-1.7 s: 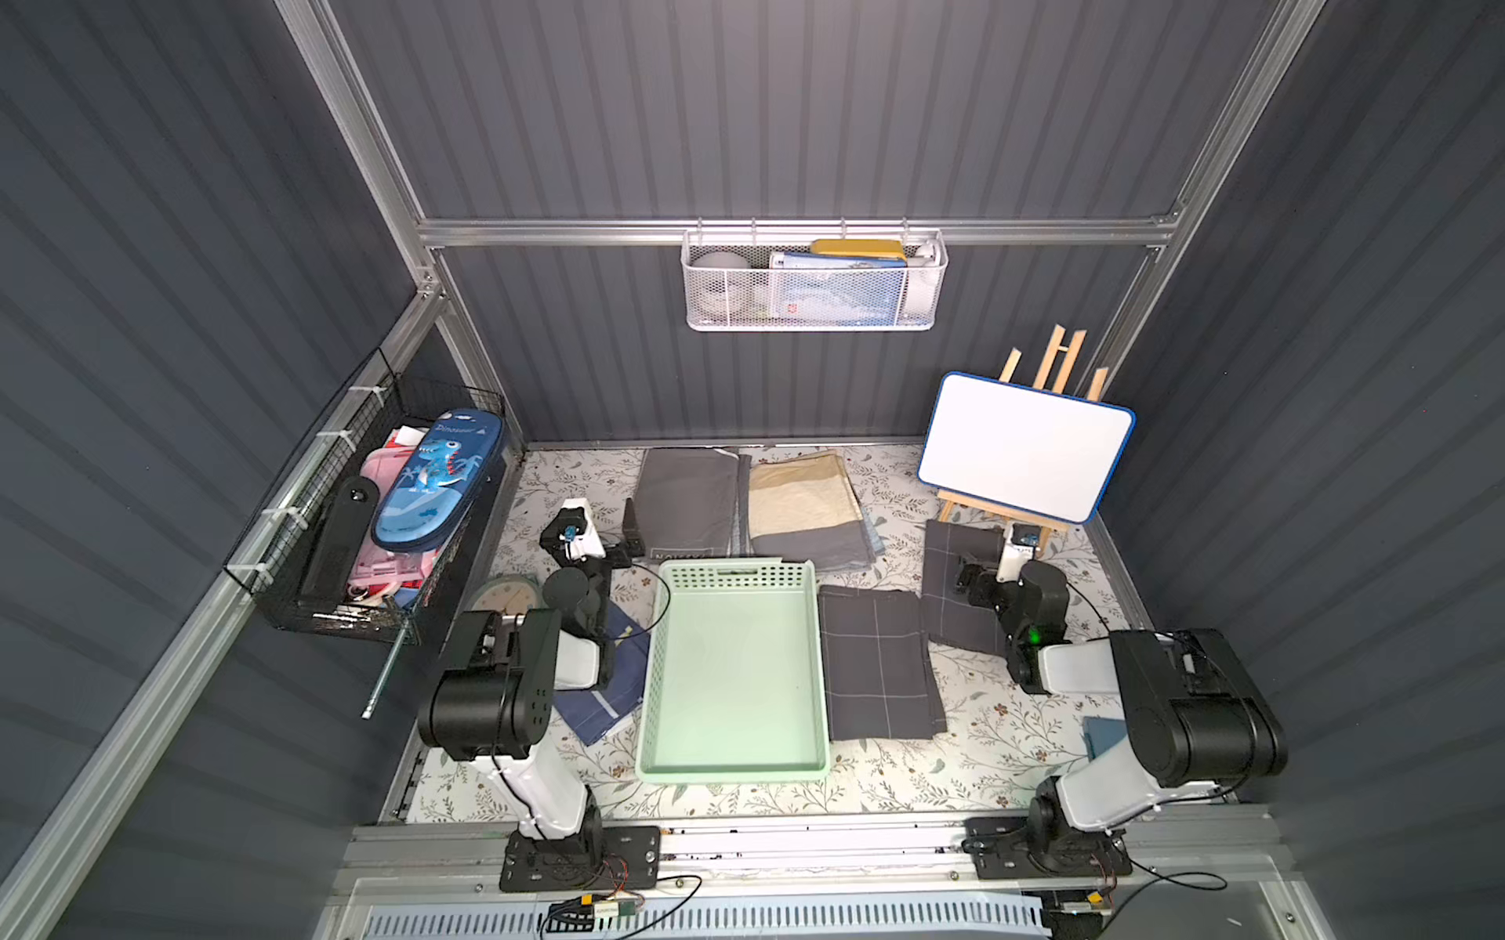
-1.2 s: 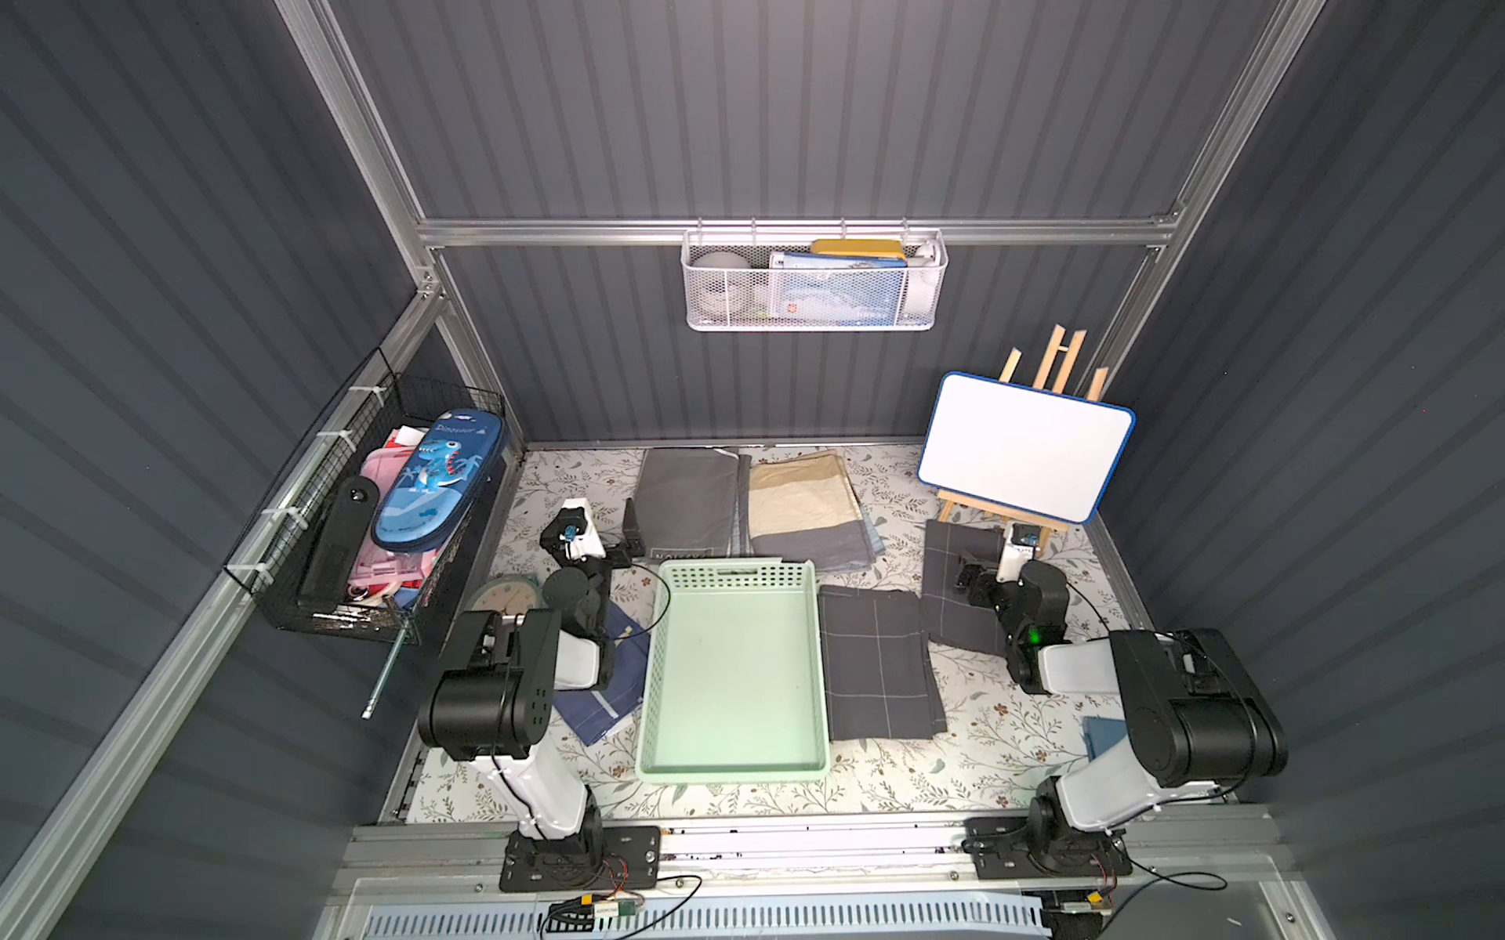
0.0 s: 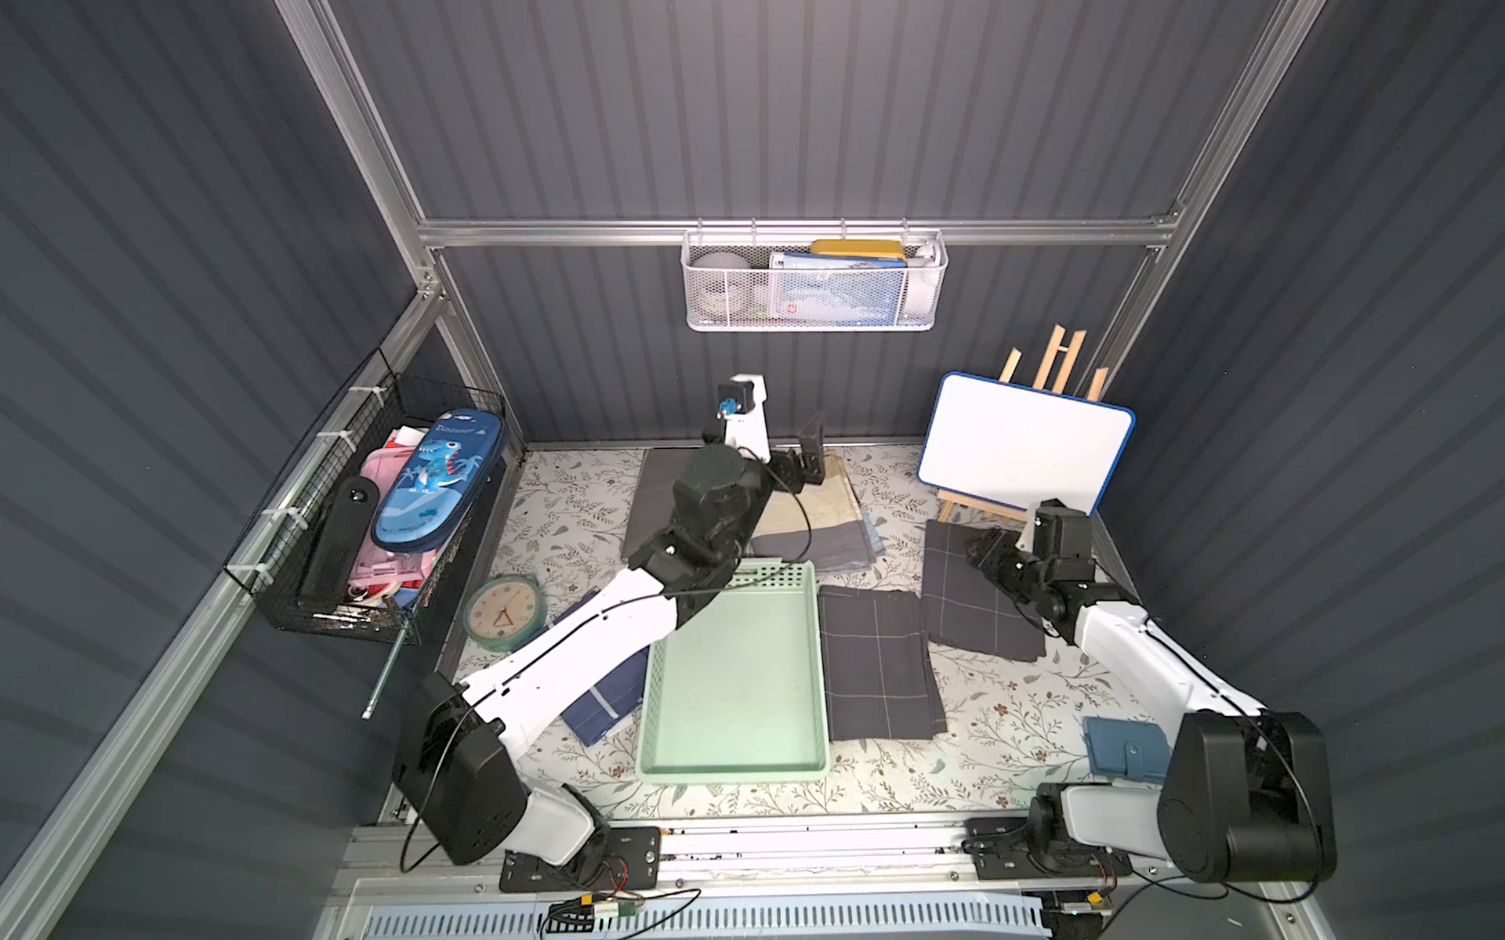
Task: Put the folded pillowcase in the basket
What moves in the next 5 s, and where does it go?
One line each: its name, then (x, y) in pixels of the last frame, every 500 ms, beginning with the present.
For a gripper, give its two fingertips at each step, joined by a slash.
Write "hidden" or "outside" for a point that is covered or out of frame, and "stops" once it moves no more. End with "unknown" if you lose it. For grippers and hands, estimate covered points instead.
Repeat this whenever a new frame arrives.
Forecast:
mint green plastic basket: (734, 670) (734, 670) (734, 670) (721, 668) (703, 665) stops
dark grey checked pillowcase: (880, 663) (880, 663) (880, 663) (878, 663) (875, 663) (875, 663) (875, 663) (875, 663) (878, 669) (885, 684) (892, 700)
robot's left gripper: (747, 409)/(815, 415) (817, 488)/(817, 488) (766, 488)/(790, 480) (744, 489)/(772, 479) (751, 492)/(781, 484) (801, 500)/(831, 492) (844, 531)/(865, 526) (864, 603)/(878, 600) (834, 596)/(852, 591) (822, 594)/(839, 588) (825, 623)/(853, 616)
robot's right gripper: (966, 541)/(990, 559) (870, 640)/(892, 645) (822, 699)/(855, 697) (802, 695)/(818, 694) (770, 690)/(791, 688) (886, 650)/(923, 653) (921, 693)/(963, 698) (915, 700)/(962, 709) (915, 709)/(953, 716) (932, 728)/(935, 729) (949, 749)/(952, 750)

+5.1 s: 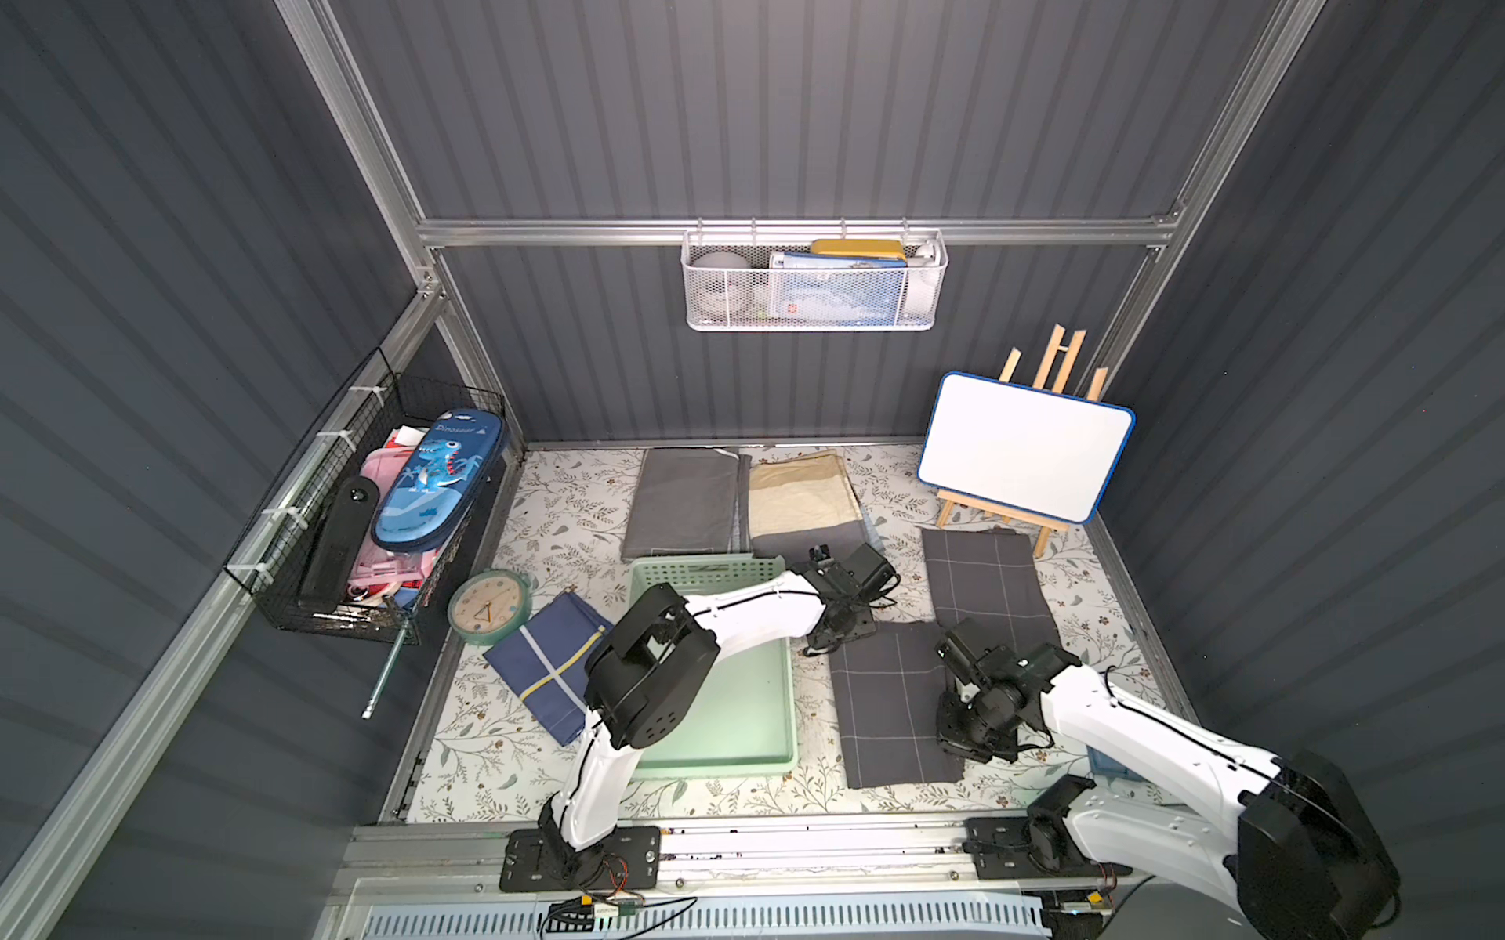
dark grey checked pillowcase: (894, 703) (894, 703) (894, 703) (894, 703) (894, 691) (891, 668) (803, 666) (728, 667) (714, 676) stops
robot's left gripper: (831, 628)/(859, 621) (836, 624)/(870, 618) (815, 643)/(851, 638) (830, 641)/(862, 638) (848, 638)/(849, 638) (866, 584)/(868, 584) (812, 564)/(814, 563) (709, 590)/(711, 589) (690, 592)/(692, 591) (692, 603)/(694, 603) (667, 615)/(706, 601)
robot's right gripper: (949, 749)/(952, 750) (945, 749)/(949, 751) (943, 751)/(946, 753) (943, 754)/(946, 755) (943, 754)/(947, 755) (932, 715)/(936, 716) (859, 679)/(863, 679) (753, 687)/(756, 687) (737, 703)/(741, 702) (750, 710)/(754, 710) (741, 712)/(763, 708)

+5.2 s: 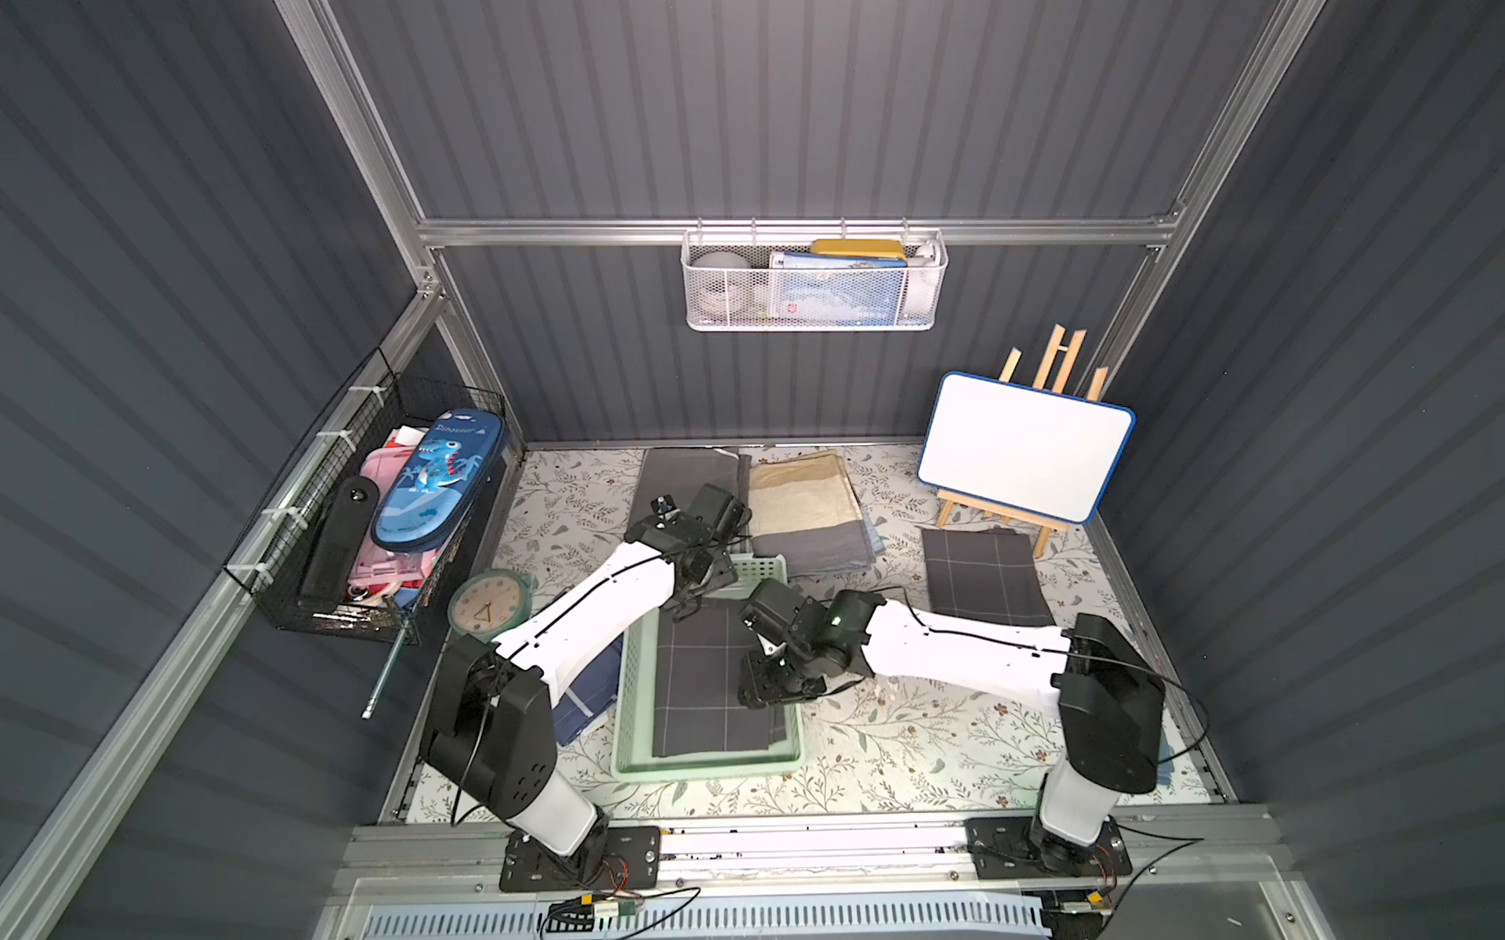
dark grey checked pillowcase: (990, 595) (990, 595) (990, 595) (986, 597) (935, 633) (922, 646) stops
robot's left gripper: (670, 586)/(711, 569) (712, 484)/(721, 480) (825, 465)/(845, 463) (873, 465)/(895, 471) (856, 416)/(886, 413) (861, 499)/(899, 492) (858, 552)/(897, 546) (844, 580)/(880, 577) (842, 591)/(875, 589) (863, 590)/(867, 590) (856, 586)/(856, 586)
robot's right gripper: (741, 700)/(770, 694) (849, 623)/(877, 624) (929, 633)/(957, 639) (944, 643)/(947, 643) (896, 692)/(898, 692) (855, 696)/(877, 702) (937, 670)/(975, 688) (948, 676)/(987, 695) (944, 684)/(982, 703) stops

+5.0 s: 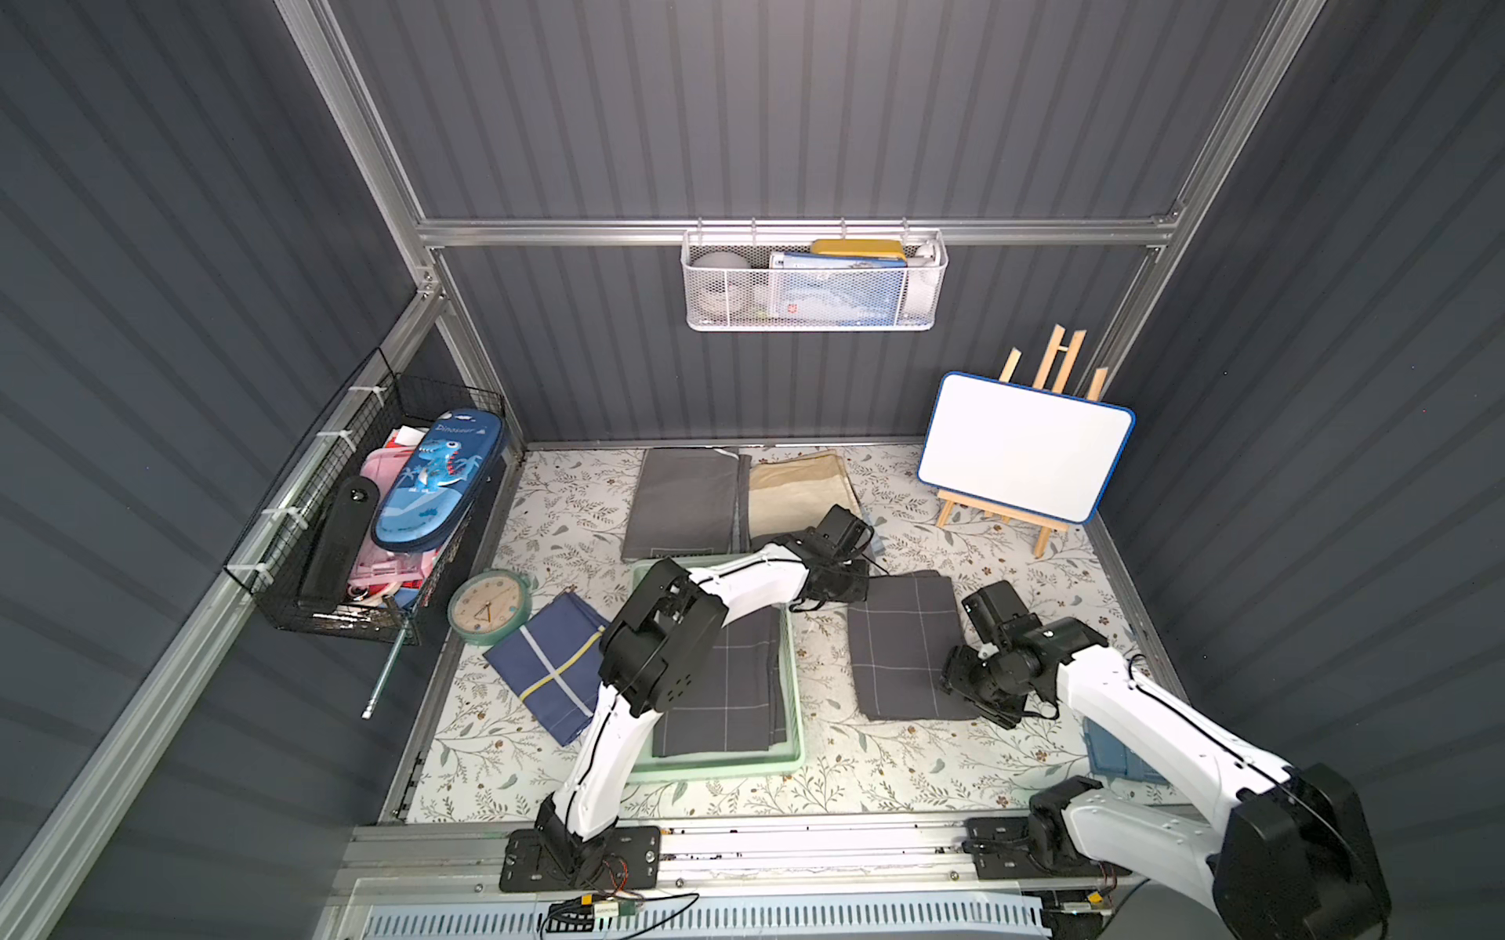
mint green plastic basket: (708, 667) (708, 667) (708, 667) (708, 667) (708, 667) (708, 667) (708, 667) (708, 667) (710, 669) (731, 674) (765, 680)
dark grey checked pillowcase: (717, 677) (717, 677) (717, 677) (717, 677) (717, 677) (717, 677) (717, 677) (717, 677) (721, 677) (741, 680) (772, 686)
dark grey checked pillowcase: (910, 644) (903, 639) (902, 640) (894, 640) (820, 637) (718, 661) (714, 669) (721, 668) (722, 669) (741, 674) (774, 682)
robot's left gripper: (856, 586)/(856, 586) (855, 574)/(856, 574) (855, 575)/(856, 575) (872, 562)/(873, 562) (803, 555)/(804, 555) (696, 572)/(697, 572) (681, 579)/(681, 578) (682, 587)/(684, 587) (661, 575)/(706, 562) (671, 565)/(717, 552) (672, 549)/(719, 534)
robot's right gripper: (940, 688)/(977, 707) (939, 685)/(979, 704) (935, 686)/(945, 691) (939, 692)/(944, 694) (856, 674)/(862, 675) (738, 687)/(743, 687) (730, 692)/(735, 691) (755, 697)/(760, 697) (747, 699)/(783, 695) (804, 661)/(840, 659) (794, 677)/(803, 676)

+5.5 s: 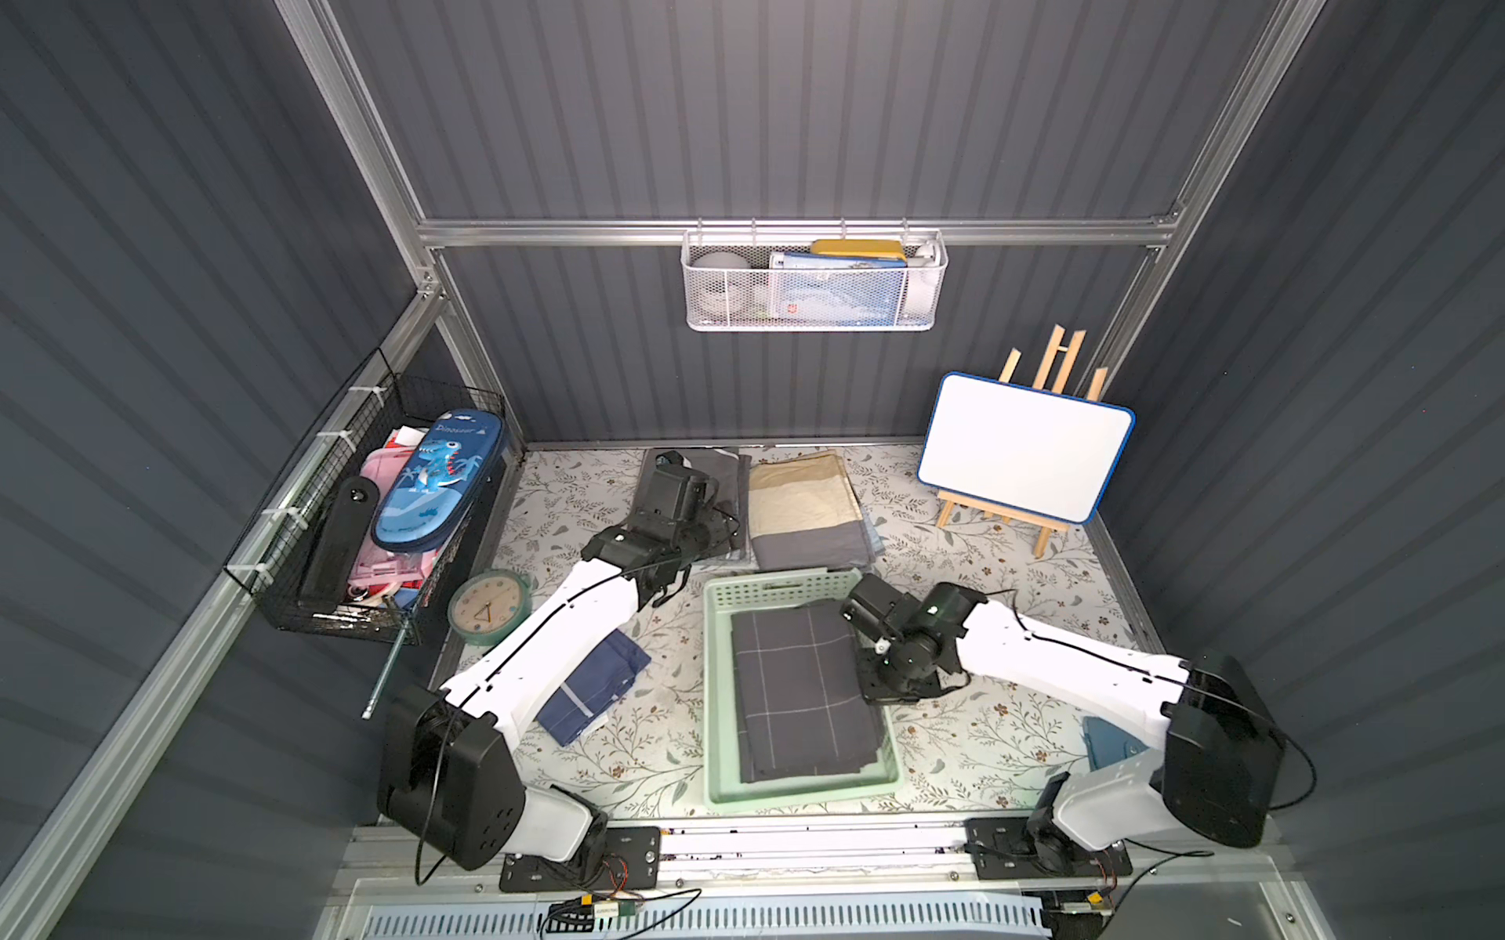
mint green plastic basket: (797, 686) (868, 667) (896, 665) (917, 666) (935, 655) (945, 649) (945, 649) (945, 649) (945, 649) (945, 649) (948, 661)
dark grey checked pillowcase: (802, 691) (865, 677) (894, 674) (912, 671) (930, 663) (941, 658) stops
dark grey checked pillowcase: (804, 689) (868, 672) (896, 670) (917, 667) (933, 660) (943, 656) stops
robot's left gripper: (686, 530)/(732, 518) (704, 530)/(748, 521) (715, 534)/(758, 526) (728, 520)/(771, 513) (757, 557)/(793, 550) (772, 567)/(791, 560) (773, 548)/(781, 546) (728, 617)/(764, 610) (758, 584)/(794, 573) (766, 583)/(780, 578) (767, 571)/(769, 570)
robot's right gripper: (875, 694)/(881, 693) (944, 679)/(954, 678) (979, 665)/(993, 664) (999, 672)/(1011, 672) (1017, 665)/(1037, 668) (1007, 647)/(1030, 652) (1000, 637)/(1023, 643) (987, 630)/(1011, 637) stops

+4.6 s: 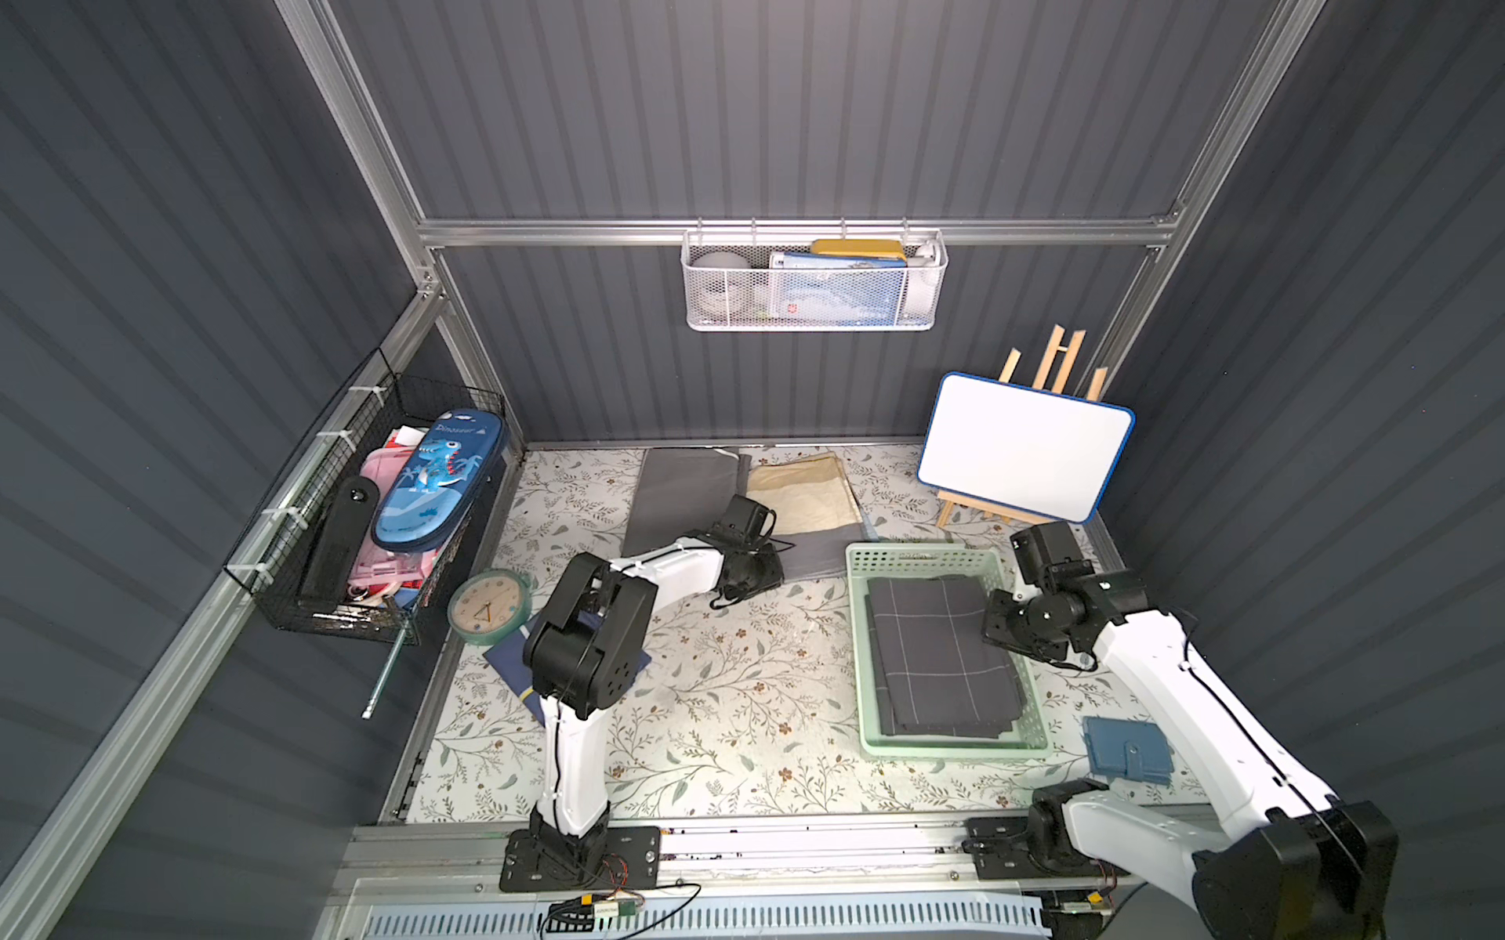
mint green plastic basket: (945, 649) (948, 664) (952, 680) (955, 696) (977, 688) (1000, 681) stops
dark grey checked pillowcase: (941, 658) (942, 670) (944, 681) (945, 693) (967, 690) (988, 687) stops
dark grey checked pillowcase: (943, 656) (945, 667) (946, 679) (948, 691) (969, 688) (990, 684) stops
beige and grey pillowcase: (807, 515) (794, 540) (781, 565) (769, 590) (772, 582) (775, 575) (775, 574) (774, 578) (767, 580) (770, 594) (775, 614)
plain grey pillowcase: (687, 503) (672, 511) (657, 519) (642, 526) stops
robot's left gripper: (765, 581)/(777, 577) (767, 571)/(769, 570) (747, 607)/(748, 607) (727, 666)/(729, 666) (729, 662)/(730, 662) (715, 642)/(716, 642) (716, 649)/(717, 649) (697, 648)/(738, 644) (699, 581)/(746, 574) (665, 537)/(706, 525) (697, 563)/(736, 554)
robot's right gripper: (984, 630)/(1008, 637) (984, 631)/(1007, 638) (980, 628)/(1003, 635) (918, 641)/(940, 643) (826, 687)/(843, 685) (848, 652)/(865, 653) (835, 618)/(862, 620) (811, 611)/(845, 611) (818, 616)/(851, 615) (828, 643)/(834, 643) (833, 690)/(838, 690)

